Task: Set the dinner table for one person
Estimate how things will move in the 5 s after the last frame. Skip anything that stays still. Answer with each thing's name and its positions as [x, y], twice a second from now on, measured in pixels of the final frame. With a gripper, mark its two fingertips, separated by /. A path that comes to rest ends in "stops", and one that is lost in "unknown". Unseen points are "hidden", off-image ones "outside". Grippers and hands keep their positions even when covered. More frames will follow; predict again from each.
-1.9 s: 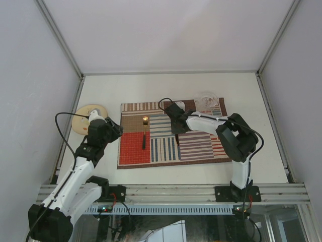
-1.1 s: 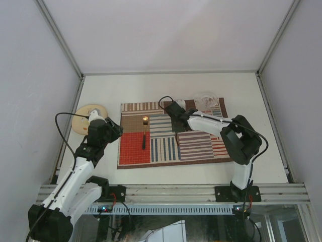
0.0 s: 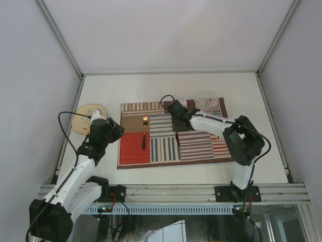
gold knife with dark handle: [176, 130] [176, 130] [176, 130] [176, 130] [176, 130] [187, 134] [199, 139] stops
robot's right gripper: [176, 130]/[179, 129] [174, 129]/[177, 128] [175, 130]/[178, 129] [177, 130]/[177, 129] [177, 130]/[178, 130] [186, 131]/[187, 131] [203, 138]/[203, 138] [207, 137]/[209, 137] [201, 144]/[203, 144] [198, 145]/[202, 145] [199, 146]/[203, 146]

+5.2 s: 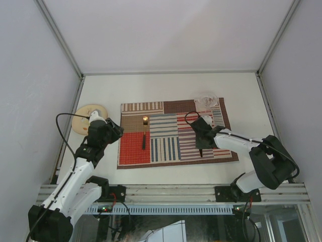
gold knife with dark handle: [200, 140] [200, 140] [208, 134] [209, 131] stops
robot's left gripper: [116, 132]/[122, 128] [116, 132]/[122, 128] [116, 132]/[122, 128] [116, 132]/[122, 129] [116, 132]/[122, 129] [117, 133]/[122, 129] [117, 133]/[122, 129] [108, 134]/[112, 129] [95, 138]/[97, 132] [92, 138]/[93, 132] [93, 136]/[94, 131]
robot's right gripper: [199, 146]/[202, 146] [201, 146]/[201, 146] [212, 140]/[213, 140] [211, 137]/[211, 137] [208, 136]/[209, 136] [208, 140]/[208, 140] [205, 129]/[209, 129] [191, 121]/[194, 121] [192, 122]/[195, 122] [197, 121]/[200, 121] [198, 121]/[201, 122]

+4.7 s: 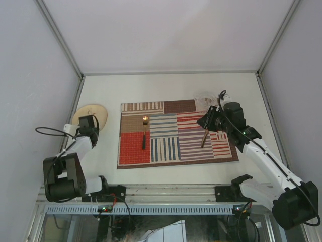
cream plate with bird pattern: [90, 119] [90, 119] [92, 114] [98, 111] [106, 115] [108, 119] [112, 121] [117, 124] [121, 126] [125, 126] [126, 127]
robot's left gripper: [92, 137]/[93, 132] [93, 135]/[94, 130] [92, 128]/[93, 127] [93, 123]/[93, 123] [99, 128]/[99, 128] [102, 131]/[102, 131] [105, 134]/[105, 134] [109, 134]/[109, 134] [111, 136]/[111, 136] [114, 136]/[114, 136] [114, 136]/[114, 136]
robot's right gripper: [198, 121]/[201, 122] [197, 121]/[200, 122] [195, 120]/[198, 121] [193, 120]/[196, 121] [181, 124]/[183, 125] [157, 121]/[159, 121] [147, 128]/[150, 128] [146, 131]/[149, 131] [145, 132]/[148, 133] [145, 132]/[147, 133] [143, 130]/[145, 131]

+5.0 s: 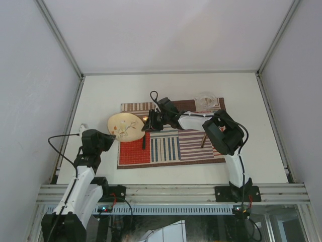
robot's right gripper: [142, 131]/[145, 131] [142, 132]/[144, 132] [143, 133]/[145, 134] [148, 137]/[150, 137] [148, 135]/[151, 136] [143, 131]/[145, 132] [144, 134]/[147, 135] [145, 135]/[147, 135] [145, 136]/[147, 137] [143, 135]/[145, 136] [143, 130]/[143, 130]

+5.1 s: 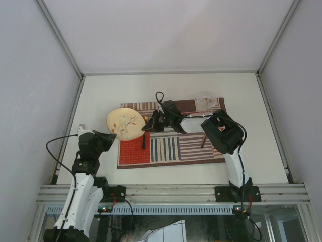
cream plate with bird pattern: [126, 124] [134, 125] [147, 126] [158, 121] [167, 120] [172, 119] [175, 121] [176, 123] [175, 122] [175, 122] [174, 121]
robot's left gripper: [115, 134]/[115, 134] [121, 135]/[121, 135] [134, 137]/[134, 137] [144, 130]/[144, 130] [154, 129]/[154, 129] [156, 127]/[156, 127] [159, 129]/[159, 129] [160, 131]/[160, 131] [160, 131]/[160, 131] [159, 130]/[159, 130] [159, 127]/[159, 127]
robot's right gripper: [143, 130]/[143, 130] [151, 129]/[151, 129] [163, 133]/[163, 133] [173, 130]/[174, 130] [183, 130]/[183, 130] [186, 129]/[187, 130] [189, 132]/[189, 132] [190, 133]/[190, 133] [190, 133]/[190, 133] [189, 132]/[189, 133] [187, 128]/[187, 128]

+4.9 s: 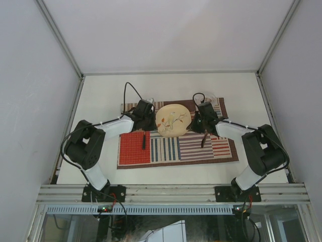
robot's left gripper: [157, 129]/[157, 129] [160, 125]/[160, 125] [159, 119]/[159, 119] [157, 116]/[157, 116] [150, 118]/[150, 118] [138, 117]/[139, 117] [130, 121]/[133, 121] stops
robot's right gripper: [188, 129]/[188, 129] [187, 128]/[188, 129] [188, 130]/[189, 130] [189, 130]/[192, 131] [198, 124]/[201, 124] [207, 126]/[210, 127] [208, 132]/[211, 133] [205, 132]/[207, 133] [206, 135]/[208, 135] [204, 135]/[207, 136] [203, 135]/[206, 136]

